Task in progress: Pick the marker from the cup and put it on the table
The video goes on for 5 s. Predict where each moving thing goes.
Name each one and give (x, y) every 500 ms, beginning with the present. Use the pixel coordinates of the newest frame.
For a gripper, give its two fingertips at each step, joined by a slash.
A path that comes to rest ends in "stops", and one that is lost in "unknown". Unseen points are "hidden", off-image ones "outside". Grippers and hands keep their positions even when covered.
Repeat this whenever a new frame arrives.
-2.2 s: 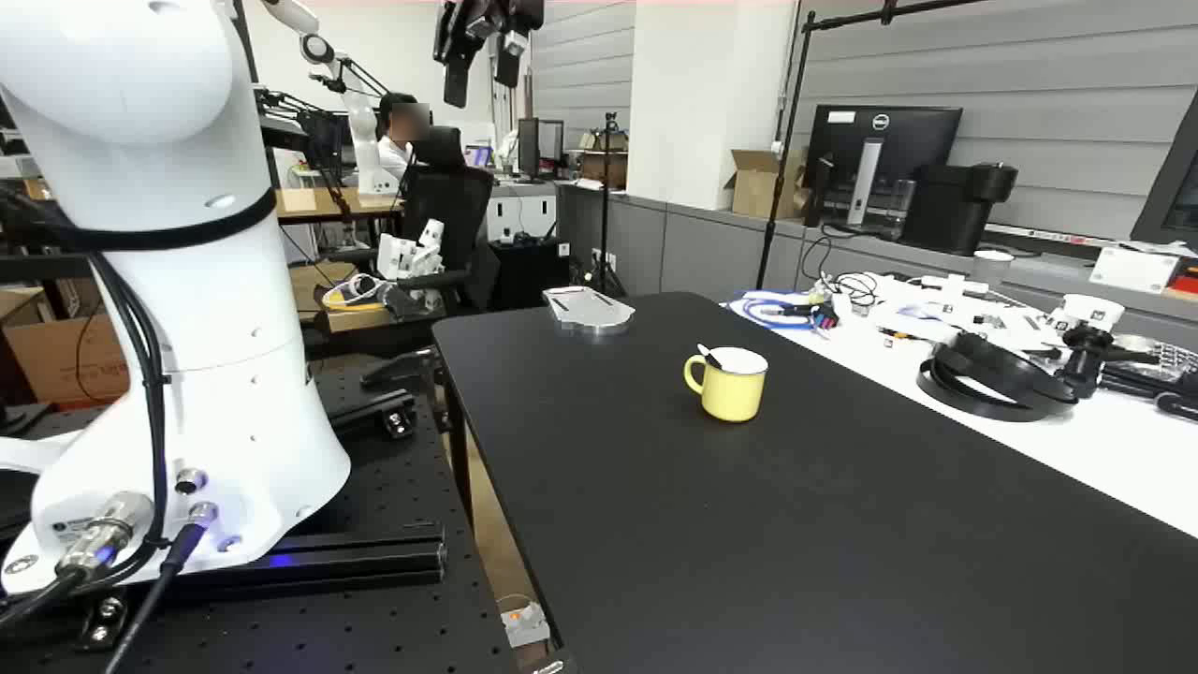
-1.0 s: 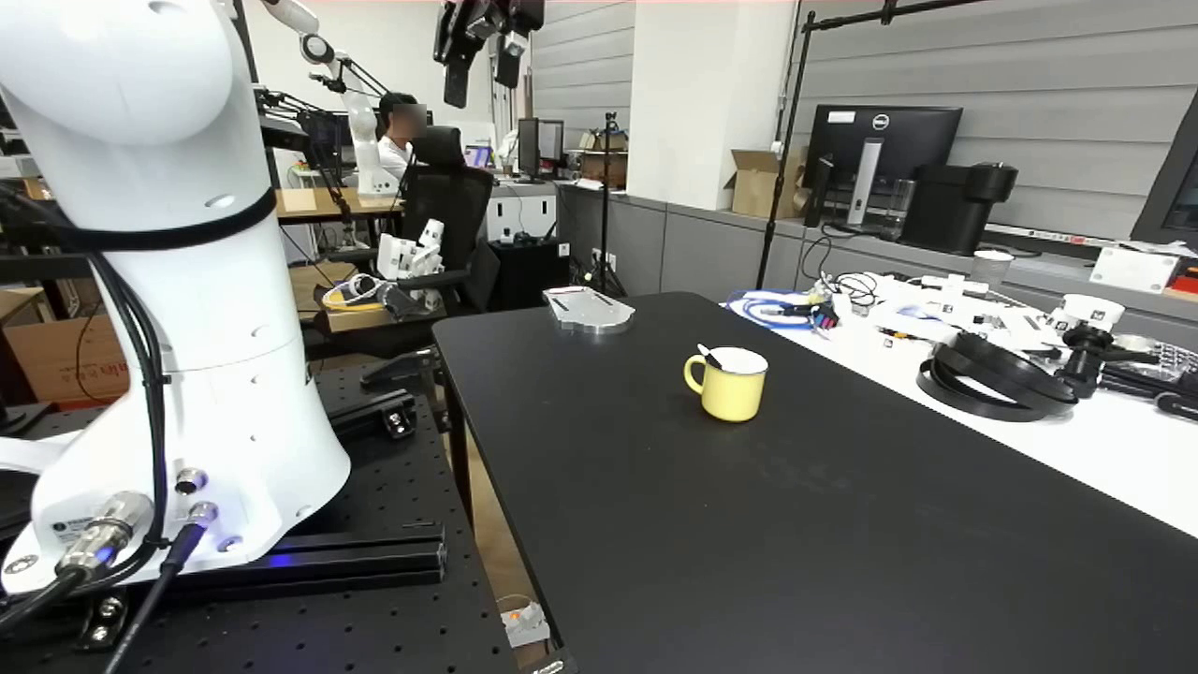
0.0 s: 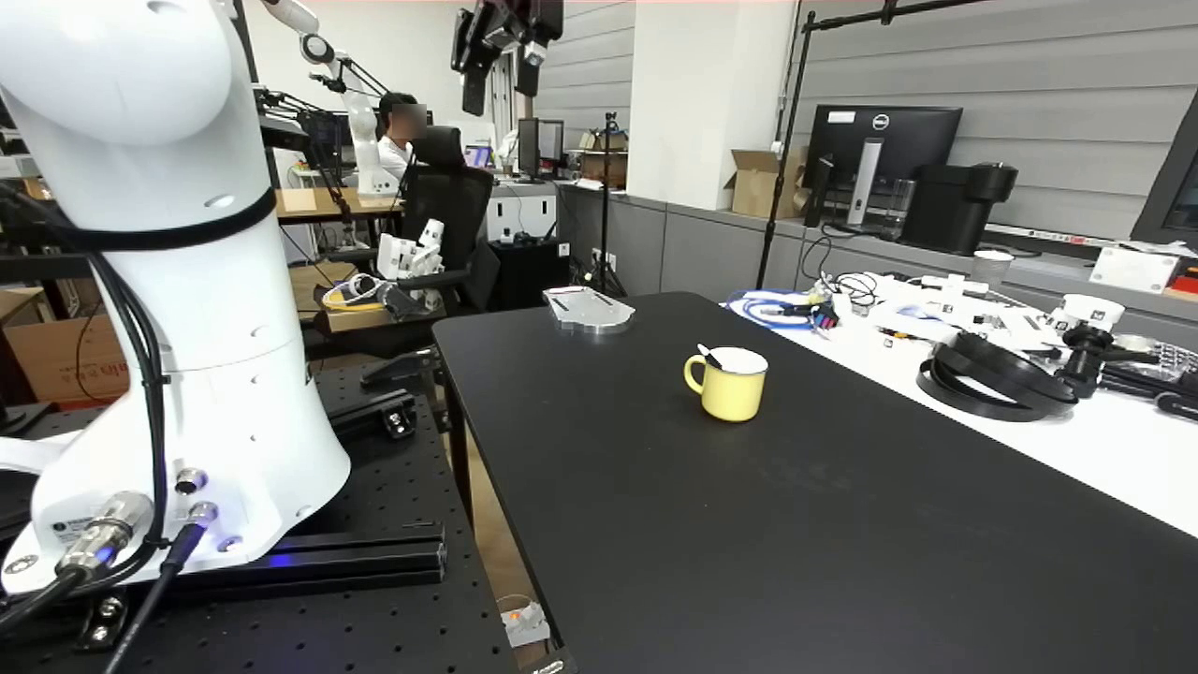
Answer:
gripper: (527, 94)/(478, 112) (642, 137)/(586, 150) (747, 177)/(689, 184) (771, 201)/(730, 201) (760, 220)/(744, 209) (743, 266)/(740, 251) (725, 311)/(728, 293) (709, 338)/(715, 319) (701, 354)/(709, 333) (699, 361)/(707, 341) (696, 363)/(699, 354)

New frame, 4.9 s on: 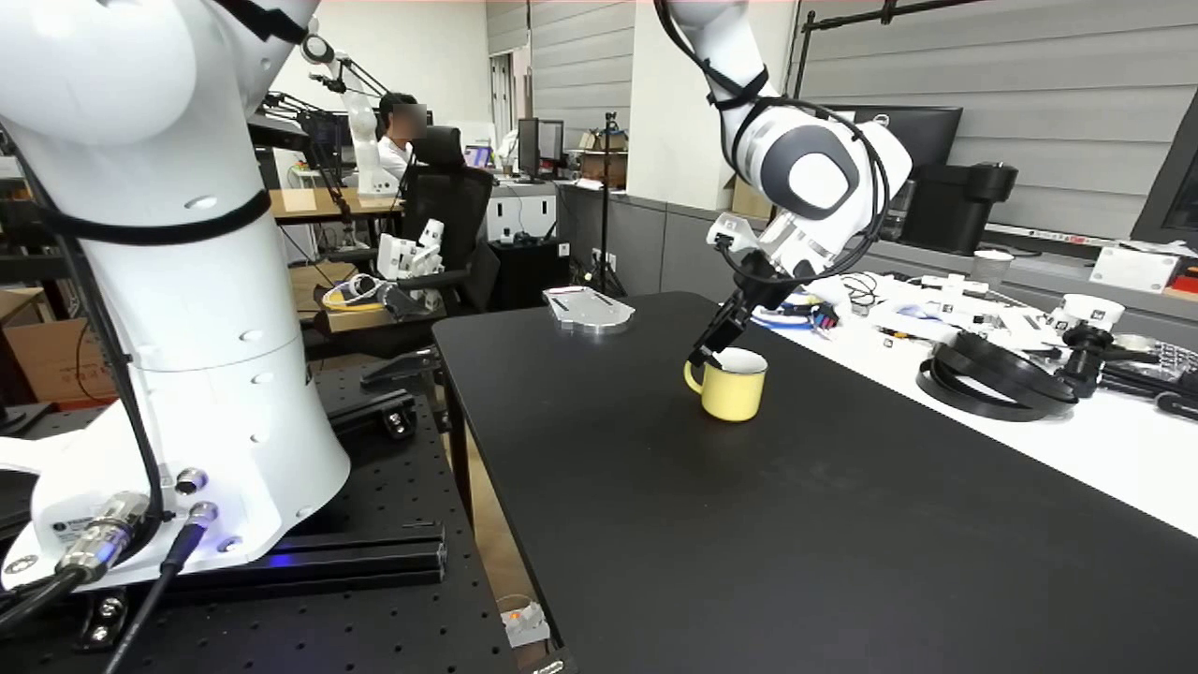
black and white marker: (724, 374) (728, 371) (736, 352) (720, 286) (701, 232) (665, 258) (629, 285) (614, 329) (604, 359) (598, 380) (597, 388)
gripper: (695, 364)/(700, 351) (698, 358)/(699, 355) (713, 331)/(713, 329) (726, 259)/(726, 257) (669, 201)/(668, 199) (626, 223)/(623, 222) (607, 274)/(605, 273) (591, 321)/(588, 320) (576, 357)/(574, 356) (569, 367)/(565, 364) (577, 365)/(562, 355)

